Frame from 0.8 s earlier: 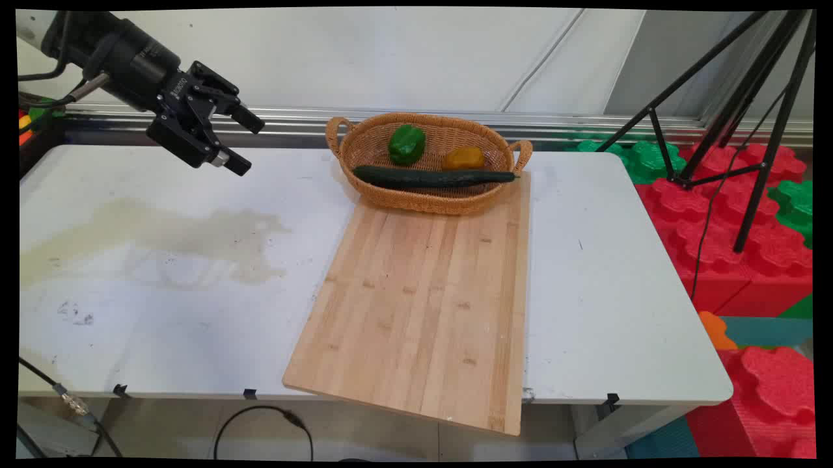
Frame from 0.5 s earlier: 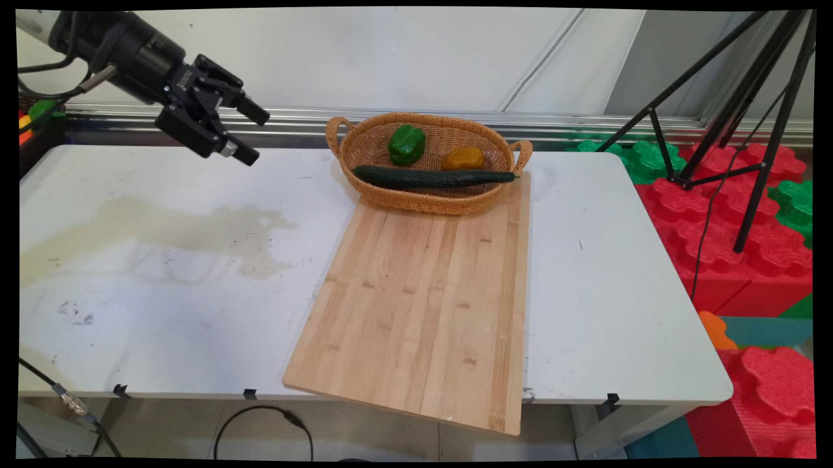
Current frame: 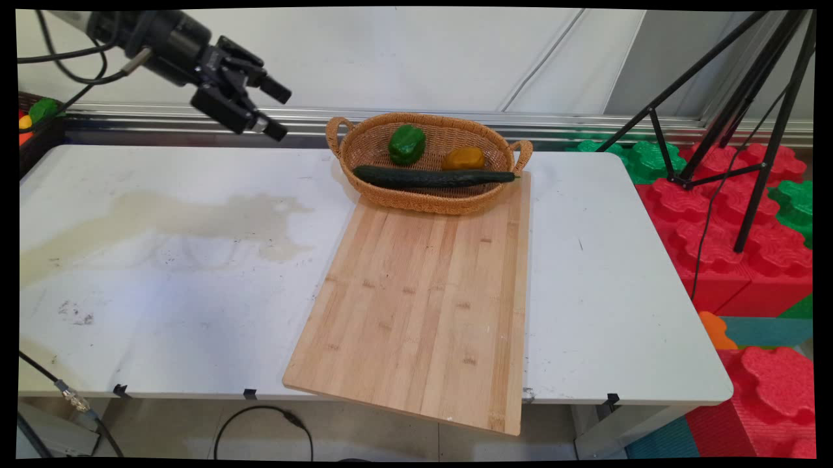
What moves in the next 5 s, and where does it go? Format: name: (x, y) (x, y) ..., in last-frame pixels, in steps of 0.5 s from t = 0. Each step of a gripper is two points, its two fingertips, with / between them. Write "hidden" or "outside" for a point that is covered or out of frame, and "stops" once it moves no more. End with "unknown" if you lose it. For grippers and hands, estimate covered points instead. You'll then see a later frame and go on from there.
long green cucumber: (429, 178) (429, 178) (429, 178) (429, 178) (429, 178) (429, 178) (430, 177) (431, 173) (432, 170) (433, 153) (420, 134)
black robot gripper: (282, 134)/(288, 97) (334, 130)/(333, 91) (371, 152)/(371, 113) (388, 164)/(389, 128) (398, 174)/(402, 140) (409, 184)/(413, 152) (416, 188)/(420, 159) (419, 184)/(422, 159) (422, 180)/(424, 160) (422, 164)/(423, 145) (411, 147)/(411, 129)

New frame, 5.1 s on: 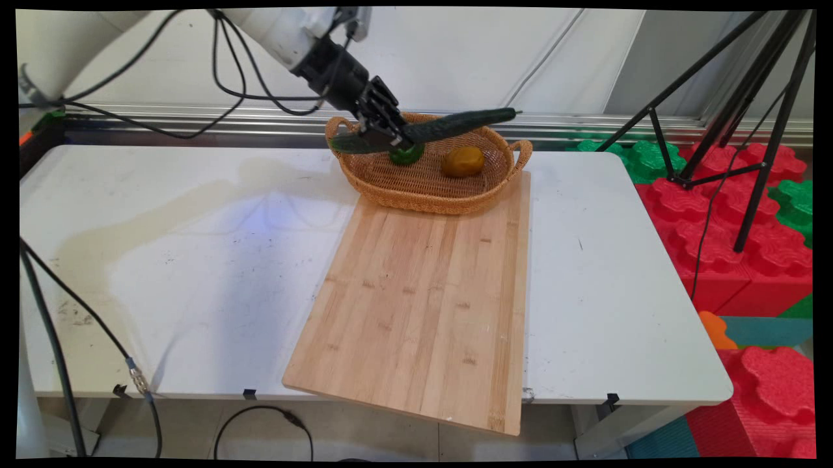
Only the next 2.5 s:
long green cucumber: (418, 131) (393, 137) (376, 186) (379, 242) (387, 281) (394, 302)
black robot gripper: (409, 144)/(409, 127) (382, 153)/(381, 133) (360, 203)/(363, 181) (365, 258)/(369, 236) (375, 296)/(379, 273) (385, 317)/(388, 293)

